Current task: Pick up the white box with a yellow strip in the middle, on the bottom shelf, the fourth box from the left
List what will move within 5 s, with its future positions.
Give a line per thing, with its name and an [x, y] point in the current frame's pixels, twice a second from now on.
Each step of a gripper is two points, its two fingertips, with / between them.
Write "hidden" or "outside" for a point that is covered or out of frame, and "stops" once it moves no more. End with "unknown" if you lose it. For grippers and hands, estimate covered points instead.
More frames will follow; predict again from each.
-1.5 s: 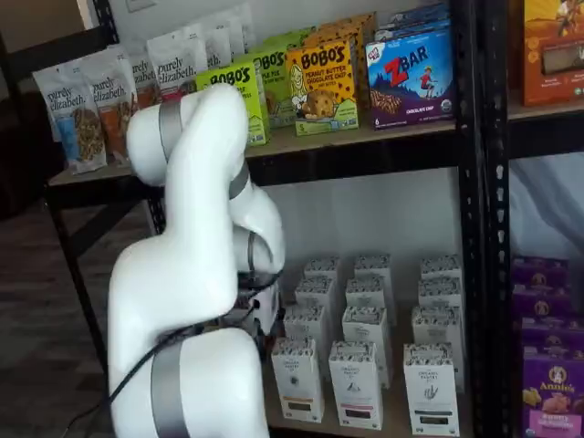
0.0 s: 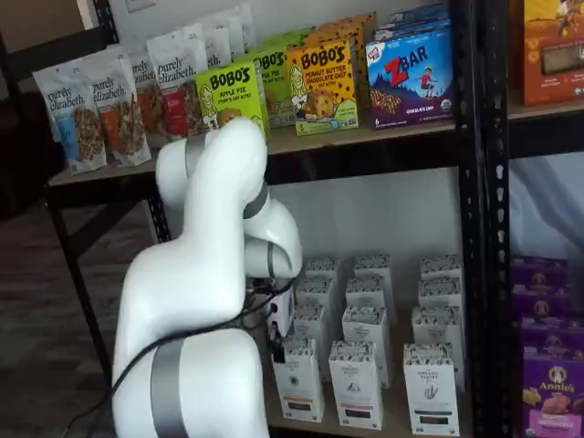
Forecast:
white box with yellow strip: [297, 381] [297, 381] [297, 381] [297, 381] [297, 381] [297, 381] [297, 381] [297, 381] [296, 382] [290, 388] [284, 395]
gripper: [279, 352]/[288, 326] [283, 353]/[291, 327] [286, 357]/[294, 331] [287, 361]/[295, 335] [289, 362]/[297, 338] [291, 362]/[297, 342] [291, 362]/[297, 341] [291, 360]/[296, 344] [289, 362]/[294, 346] [283, 365]/[289, 349] [276, 375]/[282, 358]

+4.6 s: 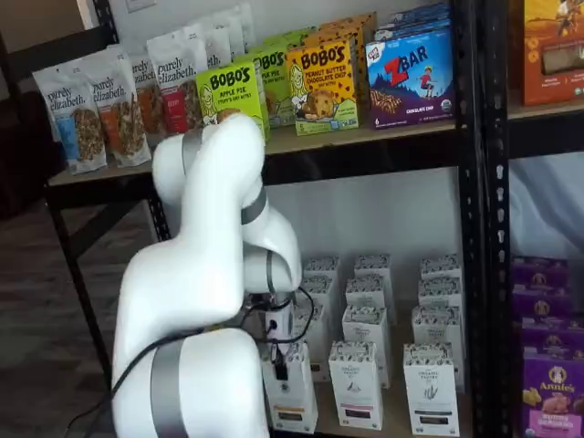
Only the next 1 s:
white box with yellow strip: [289, 389] [282, 397] [277, 402]
gripper: [282, 367]/[288, 351] [274, 377]/[280, 359] [269, 383]/[275, 363]

